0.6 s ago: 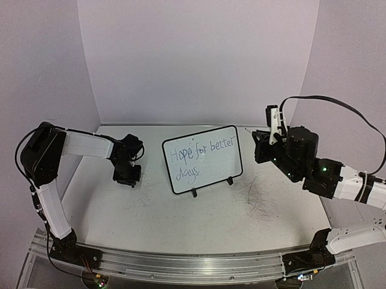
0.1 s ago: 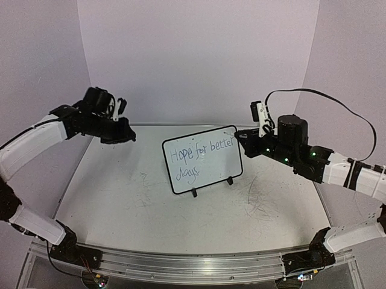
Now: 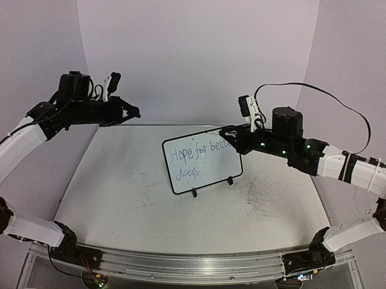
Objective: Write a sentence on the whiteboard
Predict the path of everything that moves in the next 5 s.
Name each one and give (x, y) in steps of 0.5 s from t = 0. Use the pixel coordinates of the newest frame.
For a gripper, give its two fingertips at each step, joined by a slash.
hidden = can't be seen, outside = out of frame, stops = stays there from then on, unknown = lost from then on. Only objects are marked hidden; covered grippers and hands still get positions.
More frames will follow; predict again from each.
white whiteboard marker: (224, 134) (215, 128) (205, 121) (198, 117) (198, 116) (198, 115) (196, 113) (193, 111) (193, 114) (188, 106) (195, 115)
dark blue marker cap: (138, 116) (150, 113) (161, 111) (170, 110) (170, 110) (170, 111) (169, 110) (167, 107) (170, 111) (168, 103) (176, 113)
left gripper: (138, 114)/(138, 110) (150, 112)/(149, 108) (161, 110)/(161, 106) (170, 109)/(169, 104) (170, 110)/(169, 105) (171, 110)/(170, 105) (170, 109)/(169, 104) (169, 107)/(168, 102) (171, 110)/(170, 105) (169, 102)/(168, 97) (167, 95)/(162, 90)
right gripper: (220, 134)/(222, 130) (211, 128)/(213, 124) (203, 122)/(205, 118) (197, 117)/(199, 114) (197, 116)/(199, 113) (197, 115)/(199, 112) (195, 114)/(197, 111) (192, 112)/(194, 109) (191, 114)/(193, 111) (183, 106)/(185, 102) (190, 115)/(191, 111)

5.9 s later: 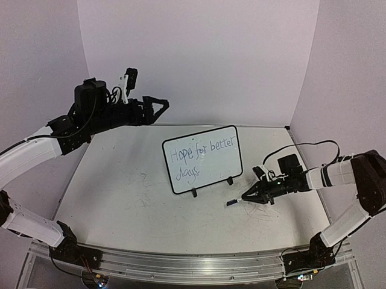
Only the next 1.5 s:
dark blue marker cap: (232, 203) (236, 207) (239, 205) (241, 205)
left gripper: (168, 105)/(148, 99) (150, 89)/(131, 85) (130, 70)/(111, 70) (115, 56)/(96, 58)
right gripper: (242, 199)/(242, 196) (275, 158)/(280, 157) (312, 106)/(323, 106) (340, 69)/(355, 70)

